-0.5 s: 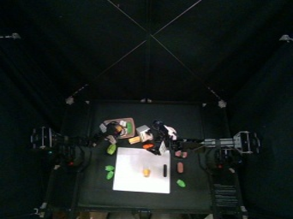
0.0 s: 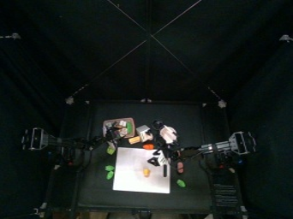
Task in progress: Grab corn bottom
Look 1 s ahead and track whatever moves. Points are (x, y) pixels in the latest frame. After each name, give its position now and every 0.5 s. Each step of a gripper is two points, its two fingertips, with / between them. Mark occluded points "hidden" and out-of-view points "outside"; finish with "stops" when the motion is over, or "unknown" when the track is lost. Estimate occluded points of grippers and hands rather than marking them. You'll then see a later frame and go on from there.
left gripper: (117, 146)/(118, 144) (114, 151)/(115, 150) (114, 151)/(115, 150)
right gripper: (147, 162)/(148, 160) (146, 176)/(143, 168) (146, 176)/(144, 170)

